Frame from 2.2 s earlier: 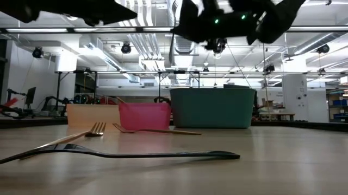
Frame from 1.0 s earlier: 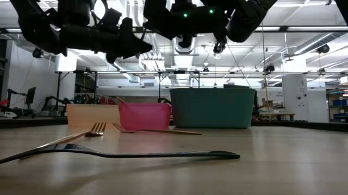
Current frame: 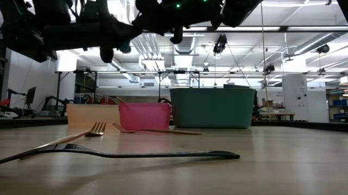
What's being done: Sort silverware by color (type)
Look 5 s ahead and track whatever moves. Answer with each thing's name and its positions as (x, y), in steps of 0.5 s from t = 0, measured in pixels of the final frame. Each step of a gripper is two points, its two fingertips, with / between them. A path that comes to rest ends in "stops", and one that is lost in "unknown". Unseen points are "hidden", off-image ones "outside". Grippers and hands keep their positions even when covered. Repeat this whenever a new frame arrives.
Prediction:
dark teal plastic fork: (133, 28) (130, 24) (129, 34) (129, 37) (130, 41) (131, 42) (130, 41) (128, 37) (141, 46) (153, 63) (152, 57)
robot's left gripper: (140, 29)/(140, 29) (138, 19)/(138, 19) (137, 17)/(137, 17) (138, 18)/(138, 18) (139, 24)/(139, 24) (140, 24)/(140, 24) (140, 25)/(140, 24) (140, 28)/(139, 23) (138, 45)/(141, 40) (144, 48)/(148, 44) (161, 52)/(165, 50)
robot's right gripper: (136, 27)/(137, 27) (137, 19)/(142, 23) (140, 20)/(146, 26) (133, 14)/(138, 21) outside/(134, 7) (121, 12)/(124, 17) (123, 15)/(124, 16) (127, 17)/(127, 17) (143, 26)/(143, 26) (161, 35)/(161, 35) (164, 31)/(164, 31)

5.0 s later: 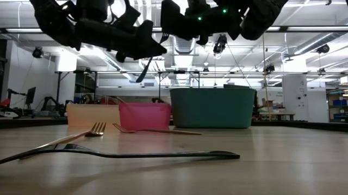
dark teal plastic fork: (152, 57) (152, 58) (148, 57) (129, 58) (106, 67) (94, 80) (89, 91) (90, 96) (91, 98) hidden hidden
robot's left gripper: (161, 52)/(165, 50) (163, 56)/(163, 56) (160, 55)/(160, 55) (140, 62)/(140, 62) (113, 73)/(113, 73) (97, 88)/(97, 88) (96, 101)/(96, 101) (98, 107)/(98, 107) (99, 108)/(99, 108) stops
robot's right gripper: (164, 31)/(164, 31) (163, 34)/(163, 34) (161, 38)/(167, 40) (163, 41)/(170, 43) (192, 41)/(198, 42) (201, 45)/(205, 45) (204, 55)/(208, 54) (206, 59)/(210, 57) stops

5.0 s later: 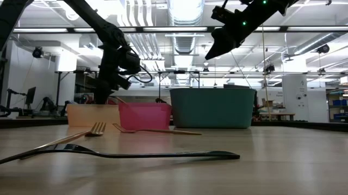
robot's left gripper: (101, 108)/(100, 108) (112, 96)/(112, 97) (131, 59)/(131, 59) (136, 35)/(136, 33) (138, 35)/(138, 33) (136, 20)/(137, 18) (125, 40)/(125, 39) (110, 6)/(108, 1) outside outside outside
robot's right gripper: (206, 59)/(210, 57) (206, 59)/(210, 57) (199, 54)/(203, 59) (195, 50)/(199, 56) (188, 57)/(192, 63) (188, 38)/(191, 44) (201, 25)/(209, 39) (275, 2)/(294, 28) outside outside (225, 22)/(232, 23)

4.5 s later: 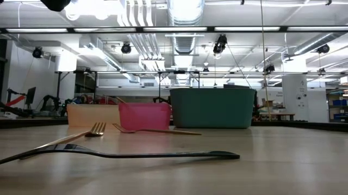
gold fork: (66, 139) (66, 139) (66, 139) (66, 139) (66, 139) (66, 139) (66, 139) (63, 136) (61, 134) (62, 84) (85, 58)
robot's left gripper: outside outside outside (28, 79)/(29, 75) (70, 107)/(79, 102) (83, 125)/(97, 120) (82, 141)/(96, 139) (73, 145)/(75, 145) (70, 143)/(70, 143) (80, 91)/(80, 91) (114, 52)/(114, 52)
robot's right gripper: outside (225, 22)/(232, 23) outside/(256, 7) (257, 18)/(257, 20) (248, 14)/(249, 11) (247, 18)/(248, 15) (246, 18)/(248, 15) (244, 16)/(247, 15) (241, 15)/(245, 15) (234, 27)/(239, 28) (225, 67)/(228, 65)

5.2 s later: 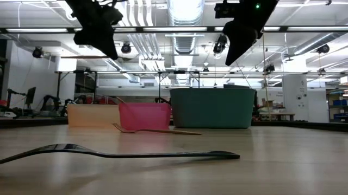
gold fork: (101, 57) (124, 74) (135, 85) (139, 91) (138, 89) (137, 85) (136, 88) (138, 97) (135, 108) (133, 110) (133, 111)
robot's left gripper: (115, 58)/(115, 58) (133, 76)/(133, 76) (151, 85)/(151, 85) (140, 96)/(140, 96) (143, 87)/(143, 87) (144, 87)/(144, 87) (142, 90)/(142, 90) (144, 101)/(144, 101) (142, 112)/(142, 112) (145, 114)/(146, 114) (146, 106)/(150, 108)
robot's right gripper: (228, 65)/(230, 63) (237, 72)/(238, 70) (247, 68)/(246, 67) (255, 61)/(255, 60) (235, 40)/(235, 40) (233, 36)/(234, 36) (235, 37)/(235, 37) (235, 37)/(235, 37) (235, 38)/(235, 38) (236, 39)/(236, 39) (239, 43)/(240, 43)

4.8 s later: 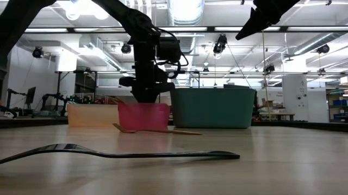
dark plastic fork: hidden hidden hidden hidden hidden hidden hidden hidden hidden (344, 79) (269, 48)
robot's left gripper: (146, 111)/(149, 112) (146, 96)/(149, 98) (143, 67)/(146, 69) (159, 27)/(162, 25) outside outside outside outside outside outside (152, 17)/(152, 16)
robot's right gripper: (236, 40)/(236, 39) (245, 48)/(246, 49) (256, 54)/(257, 56) (339, 42)/(337, 47) outside outside outside outside outside outside (263, 40)/(263, 40)

